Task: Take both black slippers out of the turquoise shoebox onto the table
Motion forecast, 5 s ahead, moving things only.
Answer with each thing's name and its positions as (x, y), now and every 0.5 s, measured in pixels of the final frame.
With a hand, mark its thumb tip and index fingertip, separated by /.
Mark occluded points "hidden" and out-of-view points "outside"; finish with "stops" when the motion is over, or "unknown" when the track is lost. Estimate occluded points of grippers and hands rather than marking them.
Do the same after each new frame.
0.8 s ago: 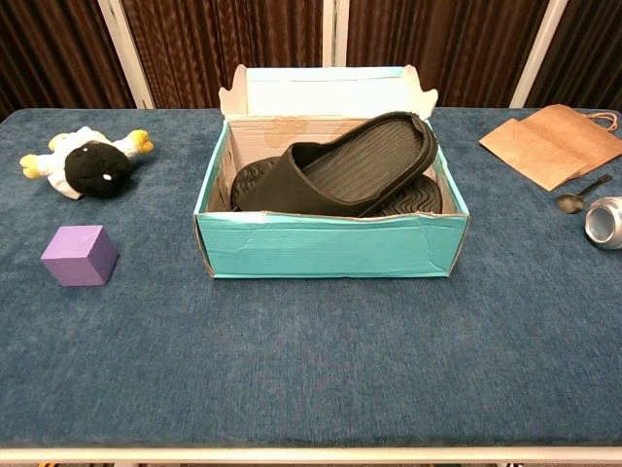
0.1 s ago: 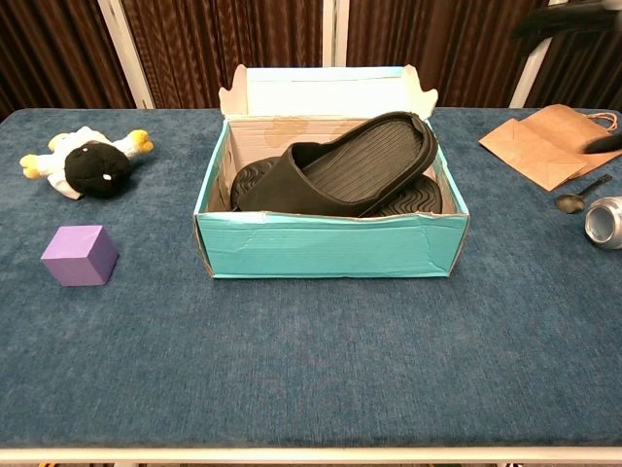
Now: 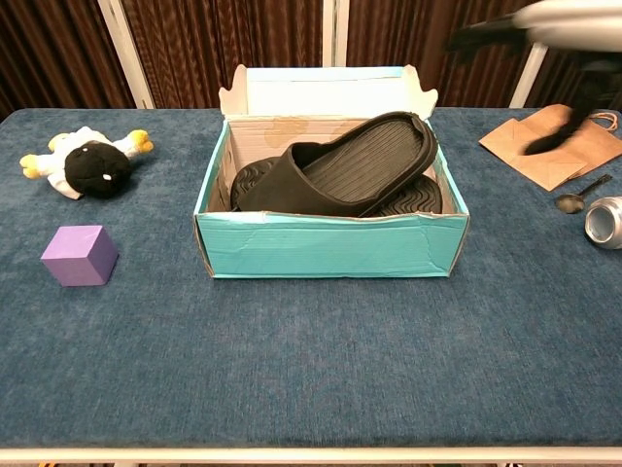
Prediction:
black slipper, strap side up: (335, 173) (333, 173) (326, 168) (385, 76) (570, 61) (595, 116) (577, 162) (573, 169) stops
black slipper, wavy sole up: (336, 190) (335, 189) (330, 188) (320, 185) (318, 185) (318, 185) (318, 185) (318, 185) (316, 185) (298, 192) (292, 198)
turquoise shoebox: (330, 185) (329, 184) (324, 182) (310, 180) (308, 180) (308, 180) (308, 180) (308, 180) (307, 180) (294, 185) (285, 191)
black five-fingered robot hand: (524, 152)/(448, 48) (442, 182)/(369, 98) (373, 200)/(303, 134) (455, 103)/(410, 45) outside outside outside (475, 140)/(425, 51) (365, 186)/(323, 107) (316, 214)/(280, 134) (296, 217)/(262, 132)

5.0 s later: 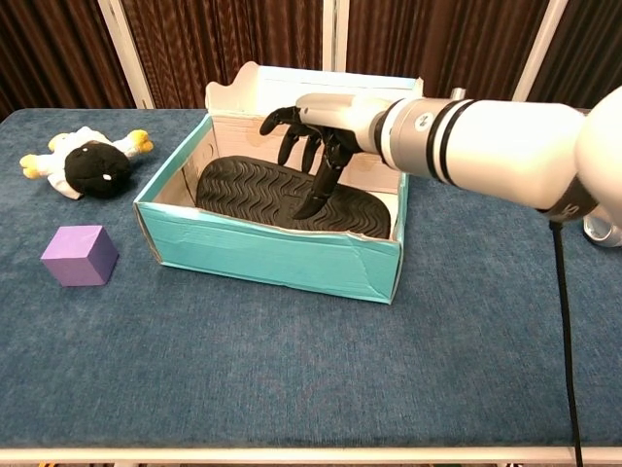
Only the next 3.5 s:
black slipper, wavy sole up: (292, 198) (291, 199) (278, 197) (278, 193) (283, 154) (377, 105) (511, 142) (517, 194)
turquoise shoebox: (285, 191) (280, 192) (273, 189) (272, 188) (268, 187) stops
black five-fingered robot hand: (296, 217)/(262, 132) (295, 221)/(268, 134) (272, 223)/(241, 154) (256, 208)/(230, 151) (249, 158)/(227, 103) (335, 101)/(322, 35) (477, 127)/(463, 61) (516, 170)/(479, 109)

